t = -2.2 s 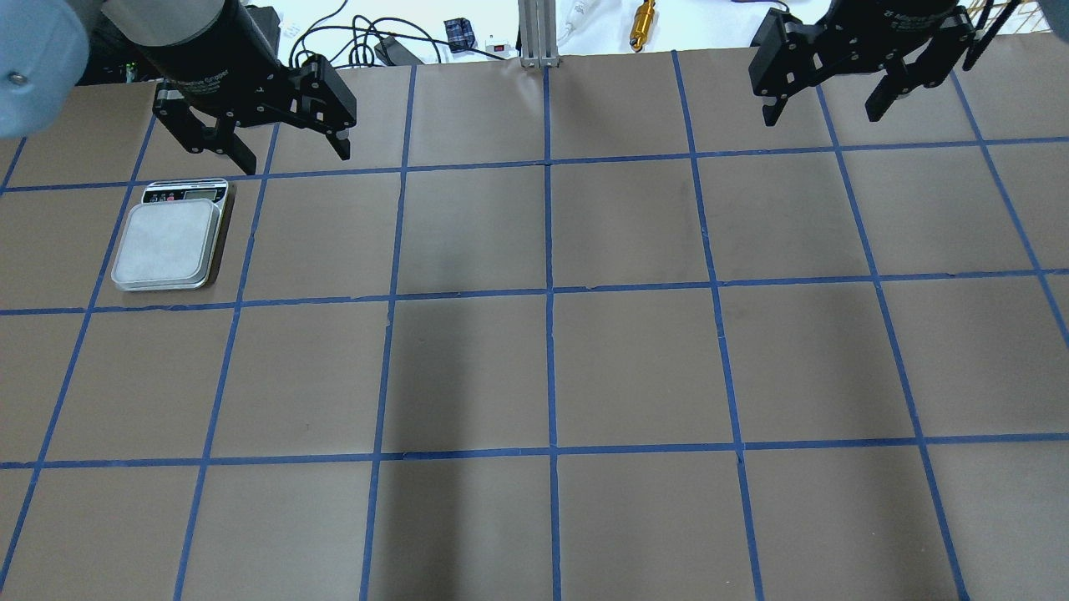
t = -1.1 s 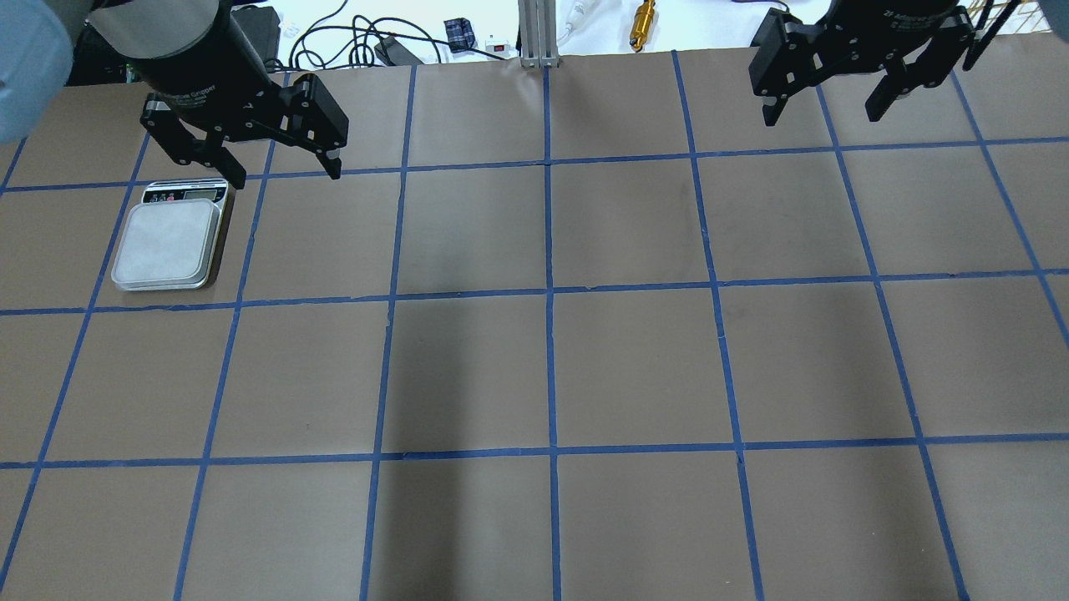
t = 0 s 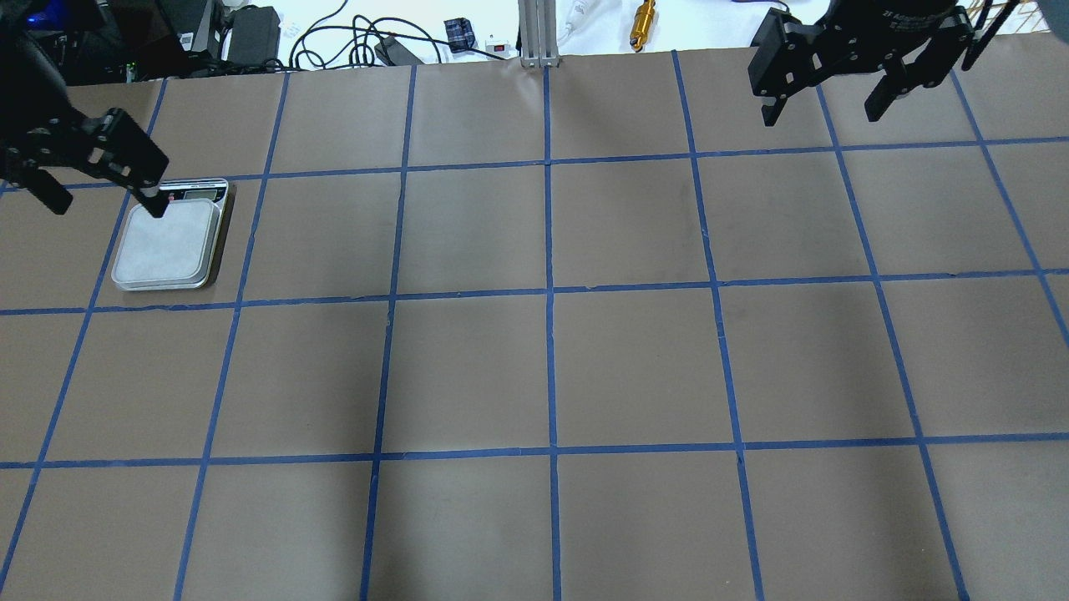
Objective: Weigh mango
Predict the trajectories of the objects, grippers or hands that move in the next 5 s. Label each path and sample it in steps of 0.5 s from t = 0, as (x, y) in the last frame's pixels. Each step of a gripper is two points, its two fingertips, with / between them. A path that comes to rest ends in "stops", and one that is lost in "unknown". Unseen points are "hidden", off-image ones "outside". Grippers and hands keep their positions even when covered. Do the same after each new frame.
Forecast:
robot's left gripper: (72, 210)/(162, 212) outside outside outside outside outside outside outside outside outside outside

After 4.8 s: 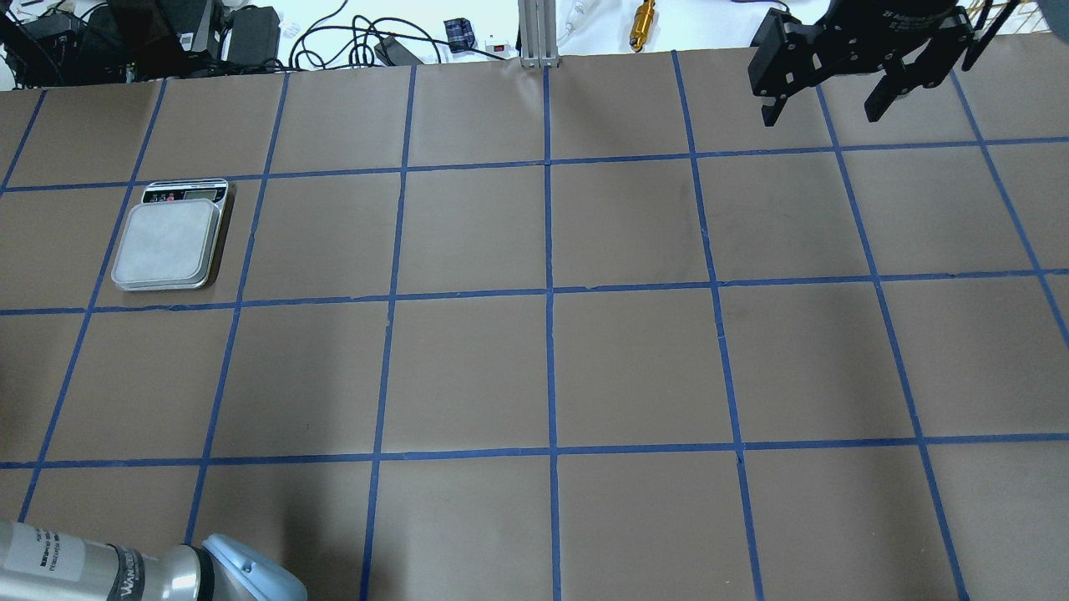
red and yellow mango: hidden hidden (22, 240) (98, 225) (140, 218) (153, 218) stops
robot's left gripper: outside outside (24, 237)/(7, 275) (107, 223)/(96, 257) (148, 214)/(139, 248) (162, 215)/(152, 248) (164, 216)/(155, 250) (153, 199)/(141, 246) (126, 197)/(116, 245) (63, 204)/(69, 253) (21, 222)/(60, 258)

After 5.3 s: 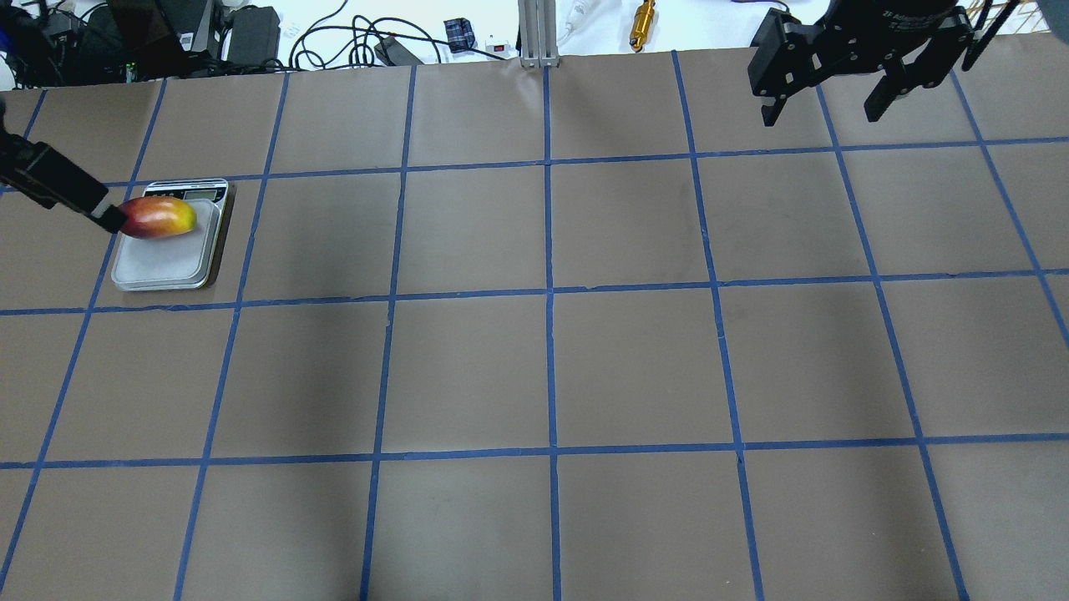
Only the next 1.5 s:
robot's left gripper: (60, 206)/(119, 228) (183, 191)/(260, 196) (250, 191)/(333, 182) (241, 184)/(326, 176)

